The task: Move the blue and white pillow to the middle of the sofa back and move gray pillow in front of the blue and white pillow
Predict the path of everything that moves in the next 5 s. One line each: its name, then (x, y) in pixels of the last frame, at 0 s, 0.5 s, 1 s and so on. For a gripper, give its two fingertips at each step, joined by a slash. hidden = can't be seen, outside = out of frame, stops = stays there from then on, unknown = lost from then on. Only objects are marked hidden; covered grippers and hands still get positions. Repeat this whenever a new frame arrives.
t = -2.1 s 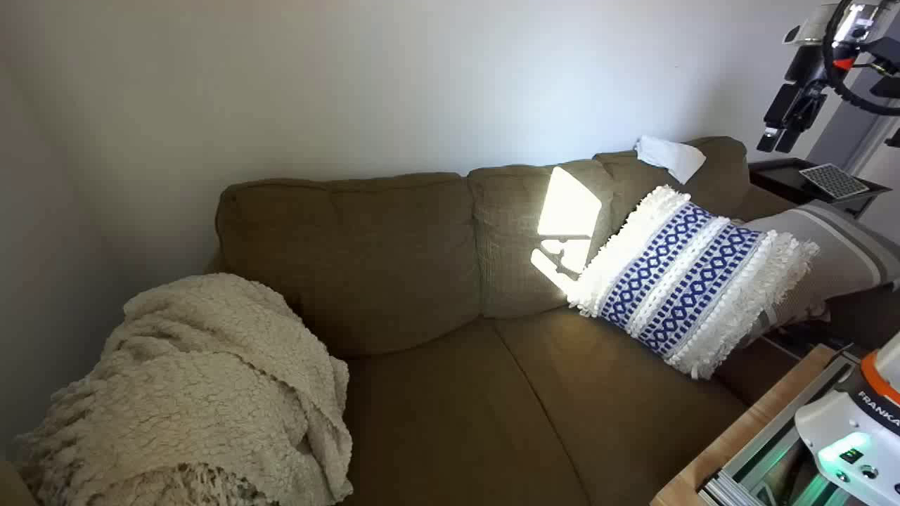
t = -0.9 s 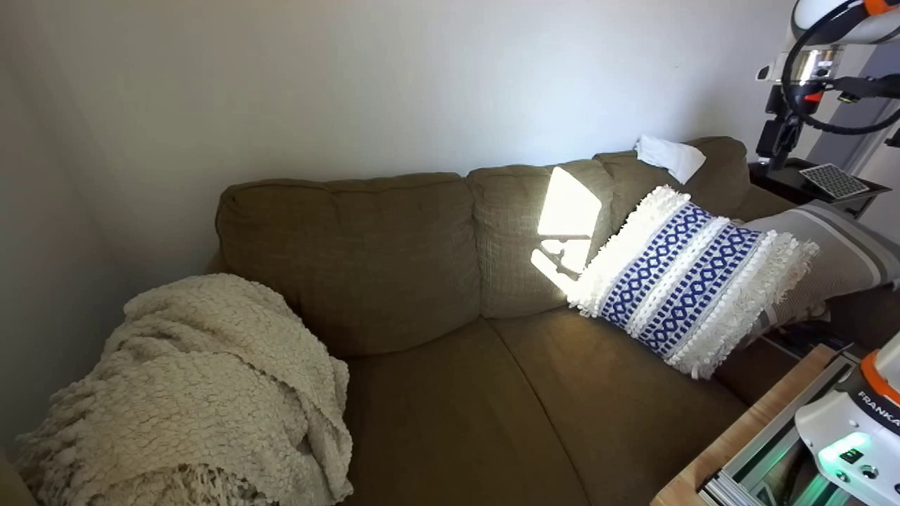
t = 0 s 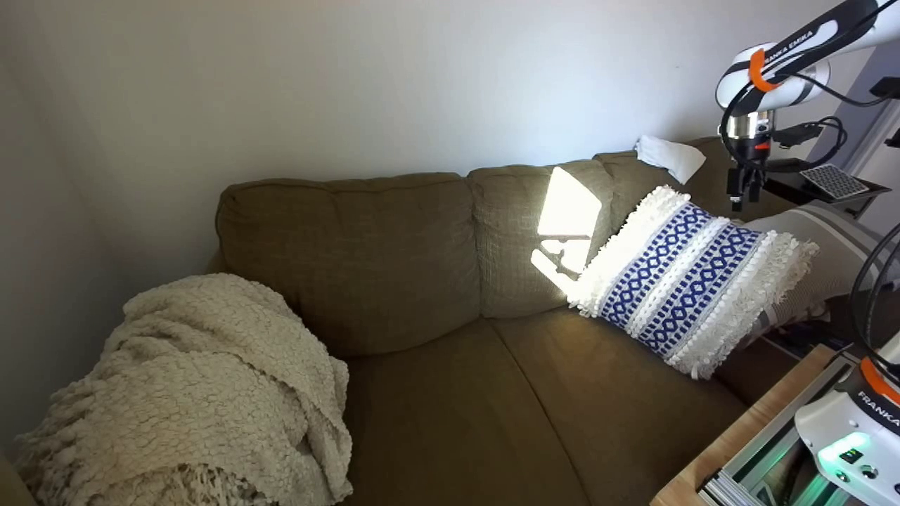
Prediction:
blue and white pillow: (689, 278) (689, 278) (689, 278) (689, 278) (688, 278) (687, 279) (683, 279) (680, 277) (675, 273) (672, 267) (668, 258)
gripper: (753, 203)/(738, 211) (756, 204)/(740, 212) (754, 209)/(738, 219) (743, 216)/(728, 226) (735, 221)/(722, 230) (714, 226)/(702, 232) (704, 234)/(697, 237) (695, 230)/(693, 230) (683, 223)/(683, 224) (671, 214)/(672, 216) (668, 204)/(670, 206)

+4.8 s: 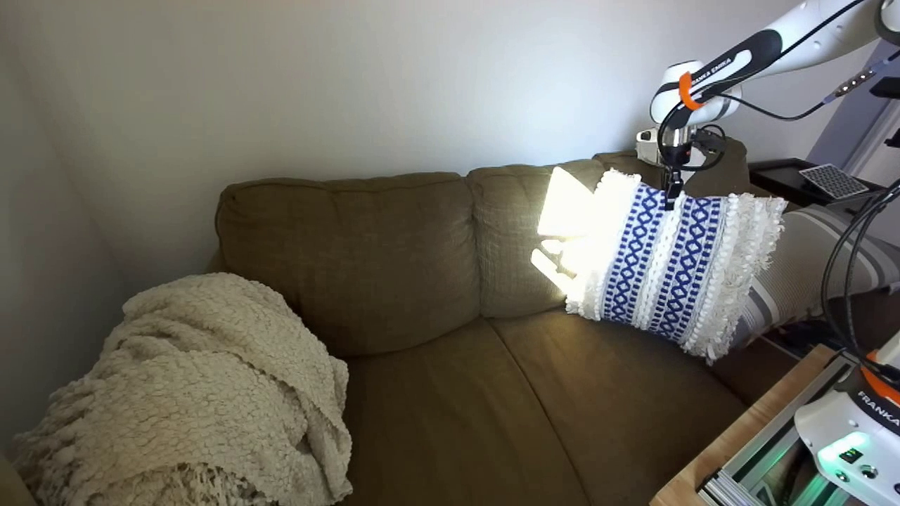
blue and white pillow: (671, 261) (661, 255) (624, 266) (625, 266) (625, 267) (626, 267) (625, 267) (621, 266) (614, 263) (600, 256) (590, 255)
gripper: (668, 208)/(669, 210) (670, 201)/(672, 203) (663, 197)/(665, 200) (637, 183)/(644, 193) (628, 171)/(636, 192) (624, 189)/(629, 210) (623, 212)/(630, 224) (619, 213)/(621, 216) (609, 211)/(612, 212) (589, 203)/(593, 205) (584, 201)/(587, 203)

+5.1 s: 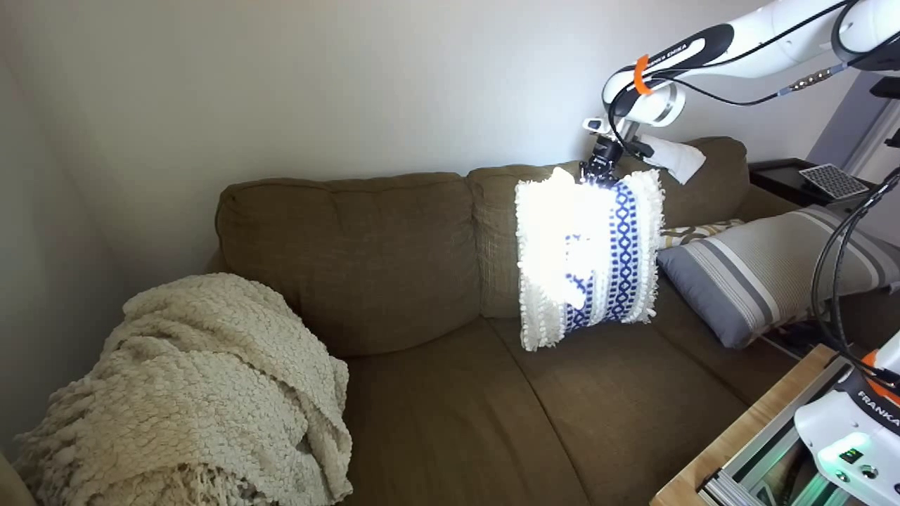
gripper: (584, 201)/(587, 203) (585, 193)/(594, 199) (600, 166)/(616, 179) (632, 164)/(642, 179) (634, 163)/(640, 178) (656, 167)/(650, 181) (679, 182)/(661, 192) (685, 187)/(664, 196) (698, 189)/(672, 195) (718, 208)/(687, 207) (720, 224)/(689, 216)

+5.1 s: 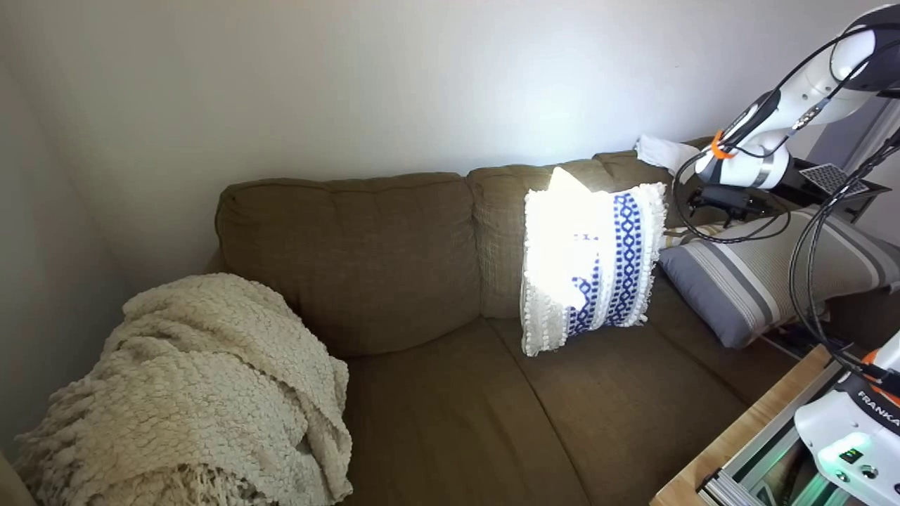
gripper: (723, 226)/(691, 217) (738, 243)/(709, 230) (733, 250)/(706, 237) (733, 252)/(706, 239) (726, 258)/(708, 250) (711, 250)/(709, 249) (710, 242)/(704, 239) (700, 246)/(679, 235) (719, 254)/(690, 245) (742, 247)/(710, 242) (738, 250)/(708, 244)

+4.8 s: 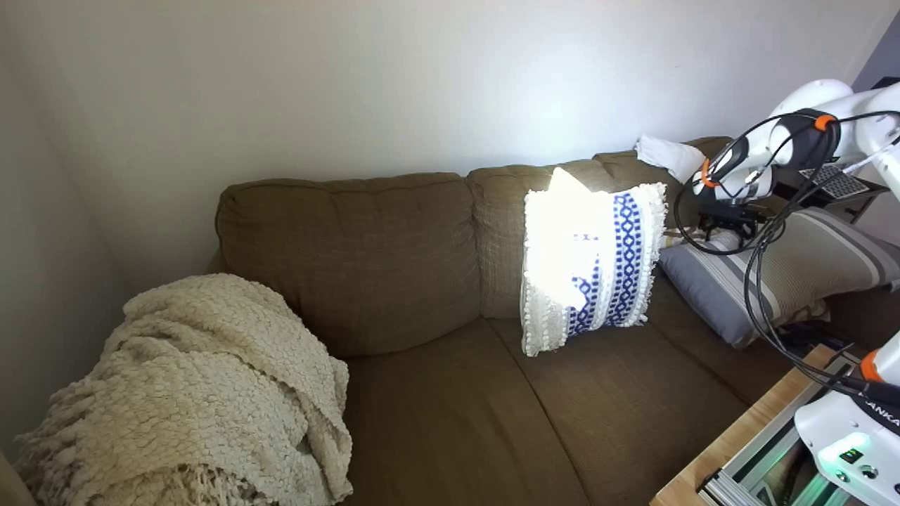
gray striped pillow: (779, 271) (779, 273) (779, 271) (778, 270) (775, 271) (769, 273) (759, 278) (752, 282) (747, 284) (741, 286) (740, 287)
gripper: (739, 248)/(709, 242) (736, 255)/(709, 250) (719, 248)/(710, 245) (712, 236)/(712, 236) (713, 238)/(713, 238) (709, 240)/(709, 240) (710, 242)/(709, 242) (708, 239)/(708, 239) (696, 237)/(696, 237) (689, 240)/(689, 240) (697, 245)/(697, 245)

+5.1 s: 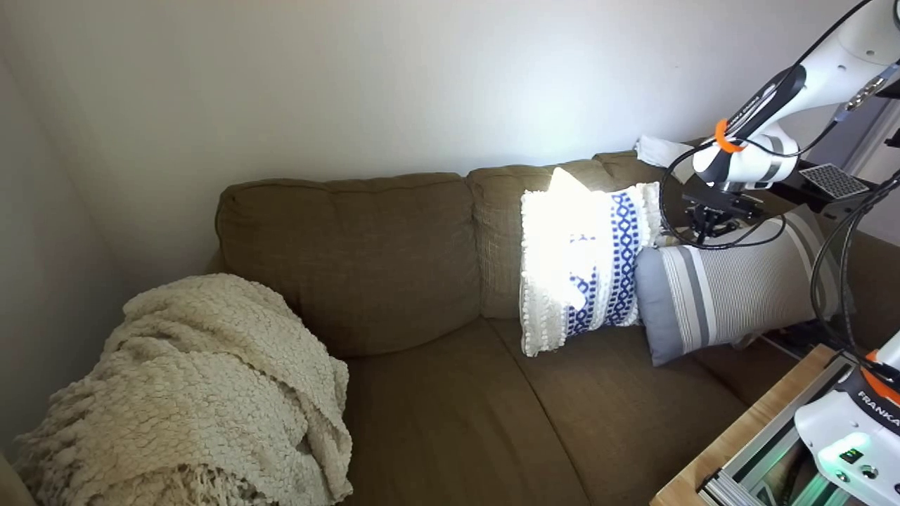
gray striped pillow: (740, 287) (730, 291) (719, 294) (714, 295) (703, 297) (680, 302) (662, 309) (654, 313) (652, 313) (650, 315) (650, 322)
gripper: (698, 245)/(698, 245) (687, 242)/(687, 241) (674, 243)/(674, 243) (669, 244)/(668, 244) (659, 245)/(658, 245) (628, 248)/(628, 248) (616, 252)/(616, 252) (613, 256)/(613, 257) (607, 253)/(606, 253) (599, 254)/(598, 254) (586, 231)/(567, 234)

